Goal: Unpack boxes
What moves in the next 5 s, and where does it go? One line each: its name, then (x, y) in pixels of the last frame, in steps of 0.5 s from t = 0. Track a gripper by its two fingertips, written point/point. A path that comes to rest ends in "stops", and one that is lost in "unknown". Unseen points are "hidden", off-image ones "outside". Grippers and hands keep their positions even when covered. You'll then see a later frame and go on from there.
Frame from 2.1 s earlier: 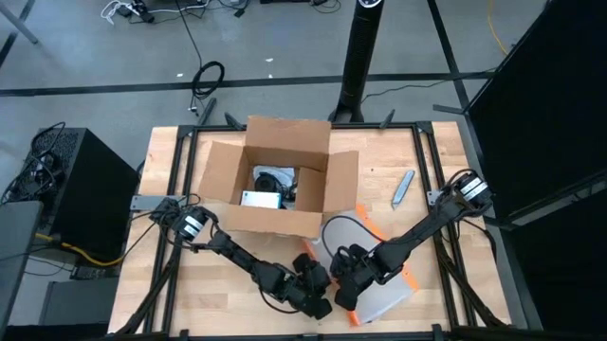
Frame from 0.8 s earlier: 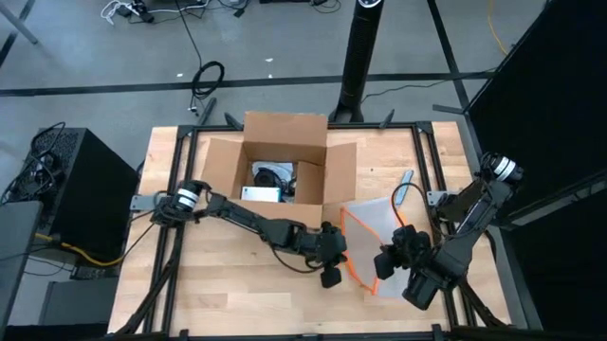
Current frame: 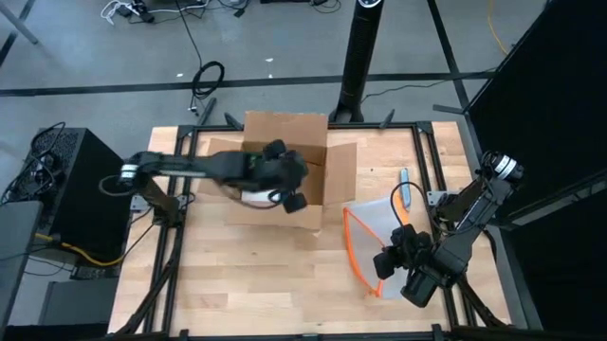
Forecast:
mesh pouch with orange trim: (384, 248) (382, 250) (382, 251) (382, 252) (383, 253) (385, 251) (386, 251) (387, 252) (384, 256) (381, 263) (379, 267)
black headphones with cable: hidden (269, 182) (268, 181) (267, 180) (266, 179) (267, 180) (270, 181) (271, 174) (276, 166) (302, 236) (325, 291)
robot's left gripper: (302, 172)/(303, 174) (280, 171)/(287, 177) (272, 182)/(284, 189) (276, 180)/(288, 184) (273, 182)/(284, 184) (279, 184)/(284, 185) (294, 183)/(294, 183) (303, 174)/(303, 174) (311, 172)/(311, 172) (328, 242)/(328, 242) (340, 325)/(340, 325)
robot's right gripper: (384, 249)/(384, 249) (377, 250)/(377, 250) (376, 251)/(376, 251) (375, 254)/(375, 254) (374, 253)/(374, 253) (377, 251)/(377, 251) (380, 253)/(380, 253) (379, 255)/(379, 255) (374, 261)/(374, 261) (372, 267)/(372, 267) (370, 272)/(370, 272)

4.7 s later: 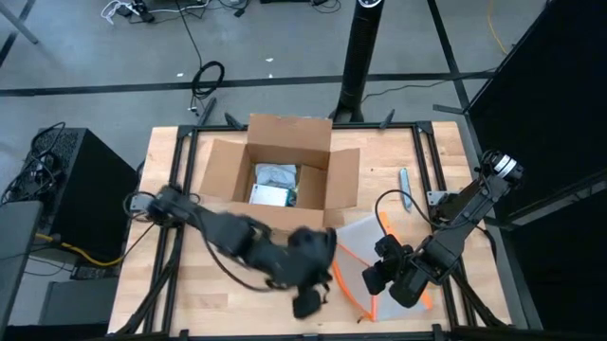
black headphones with cable: (314, 271) (333, 305) (343, 293) (350, 280) (347, 279) (348, 279) (359, 277) (361, 278) (364, 277) stops
robot's left gripper: (332, 277)/(332, 277) (335, 333)/(335, 333) (335, 311)/(335, 311) (345, 293)/(344, 295) (331, 274)/(325, 283) (318, 293)/(317, 294) (360, 276)/(360, 276) (336, 295)/(336, 295) (354, 287)/(354, 287) (352, 278)/(352, 278) (339, 294)/(339, 294)

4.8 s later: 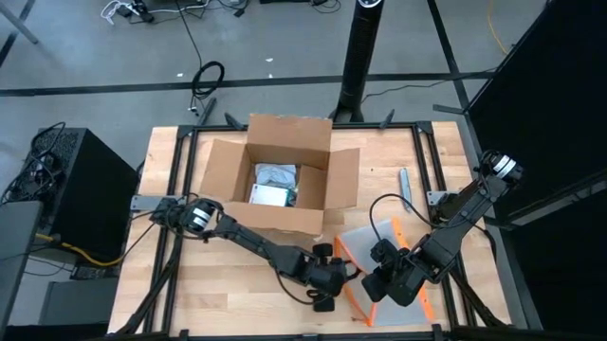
black headphones with cable: (366, 276) (367, 275) (369, 275) (372, 275) (371, 270) (370, 261) stops
small white and blue box: (269, 196) (269, 196) (269, 196) (269, 196) (269, 196) (269, 196) (269, 196) (263, 193) (258, 190) stops
robot's left gripper: (344, 288)/(344, 288) (362, 290)/(362, 290) (365, 281)/(365, 281) (361, 258)/(361, 258) (361, 254)/(361, 254) (359, 259)/(359, 259) (356, 250)/(356, 250) (338, 256)/(338, 256) (339, 252)/(339, 252) (354, 251)/(354, 251) (347, 245)/(347, 245)
robot's right gripper: (372, 280)/(372, 280) (372, 281)/(372, 281) (370, 284)/(370, 284) (366, 292)/(366, 292) (373, 276)/(373, 276) (379, 252)/(379, 252) (377, 258)/(377, 258) (375, 260)/(375, 260) stops

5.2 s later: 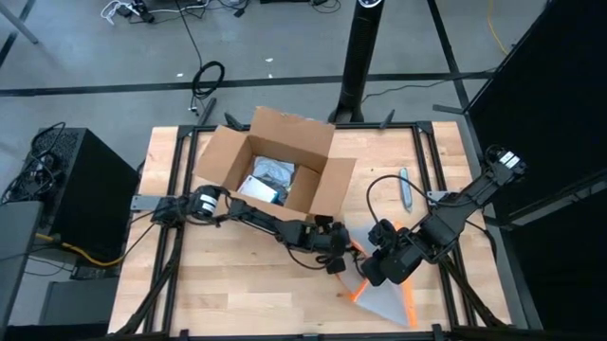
mesh pouch with orange trim: (377, 271) (381, 278) (381, 278) (381, 274) (377, 258) (377, 247) (379, 244) (381, 243) (383, 244) stops
black headphones with cable: (369, 259) (368, 260) (364, 257) (363, 253) (360, 233) (360, 222) (360, 220) (363, 221) stops
robot's left gripper: (345, 244)/(345, 244) (372, 263)/(372, 263) (336, 247)/(336, 247) (297, 189)/(297, 192) (270, 165)/(273, 176) (260, 169)/(270, 177) (275, 175)/(282, 182) (285, 172)/(285, 172) (277, 163)/(277, 164) (278, 162)/(279, 173) (279, 169)/(280, 182)
robot's right gripper: (372, 263)/(372, 263) (367, 261)/(367, 261) (381, 258)/(381, 258) (377, 254)/(377, 254) (371, 237)/(371, 237) (376, 222)/(376, 222) (376, 222)/(376, 222) (388, 223)/(388, 223) (390, 224)/(390, 224) (391, 228)/(391, 228) (389, 232)/(389, 232)

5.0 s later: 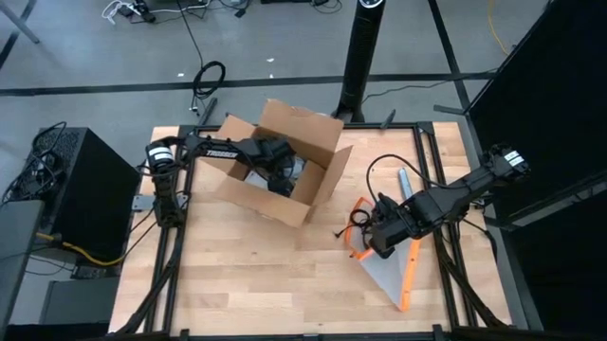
cardboard box: (279, 165) (281, 165) (295, 164) (295, 164) (295, 164) (295, 166) (294, 166) (294, 166) (295, 162) (282, 156) (276, 160)
mesh pouch with orange trim: (385, 247) (386, 247) (386, 246) (381, 252) (373, 262) stops
black headphones with cable: (367, 224) (367, 224) (367, 224) (362, 232) (355, 247) (360, 252) stops
light blue soft packet: (285, 168) (283, 170) (293, 153) (302, 171) (317, 222) (347, 258) (353, 264) stops
dark item in clear plastic wrap: hidden hidden (294, 187) (291, 188) hidden (290, 189) (290, 189) hidden hidden (275, 161) (273, 164)
robot's left gripper: (279, 169)/(280, 182) (278, 173)/(278, 175) (285, 159)/(285, 159) (296, 164)/(296, 164) (312, 236)/(312, 236) (341, 261)/(341, 261) (359, 251)/(357, 264) (334, 200)/(330, 218) (290, 183)/(290, 198) (282, 191)/(283, 197) (286, 182)/(286, 182)
robot's right gripper: (389, 232)/(389, 232) (394, 230)/(394, 230) (392, 225)/(392, 225) (390, 227)/(390, 227) (378, 250)/(378, 250) stops

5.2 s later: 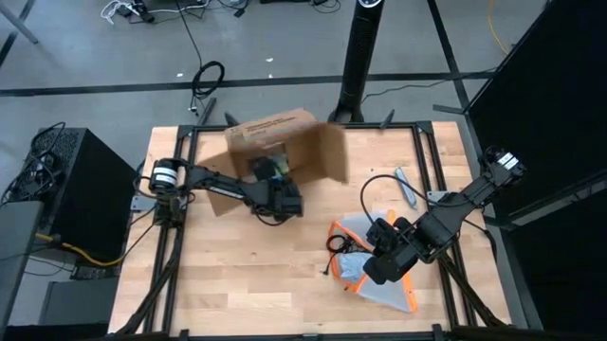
cardboard box: (277, 164) (279, 171) (283, 170) (285, 179) (280, 181) (277, 177) (277, 170) (274, 173) (270, 182) (278, 189) (278, 187)
black headphones with cable: (358, 252) (358, 252) (358, 252) (358, 252) (358, 252) (358, 252) (358, 253) (359, 257) (361, 264) stops
light blue soft packet: (356, 266) (356, 266) (356, 266) (356, 266) (355, 266) (354, 267) (354, 269) (357, 275) (363, 283) (365, 288) (365, 288)
dark item in clear plastic wrap: (272, 167) hidden (280, 174) (286, 190) (283, 190) hidden hidden hidden hidden hidden hidden
robot's left gripper: (278, 185)/(278, 187) (278, 190)/(282, 202) (286, 196)/(291, 213) (281, 207)/(285, 220) (280, 210)/(284, 222) (278, 204)/(282, 215) (276, 197)/(282, 205) (275, 194)/(281, 196) (271, 201)/(275, 201) (282, 195)/(284, 196) (278, 192)/(280, 192)
robot's right gripper: (373, 254)/(373, 254) (373, 254)/(373, 254) (373, 254)/(373, 254) (373, 255)/(373, 255) (372, 255)/(372, 255) (372, 257)/(372, 257) (372, 263)/(372, 263) (377, 270)/(377, 270) (385, 279)/(385, 279) stops

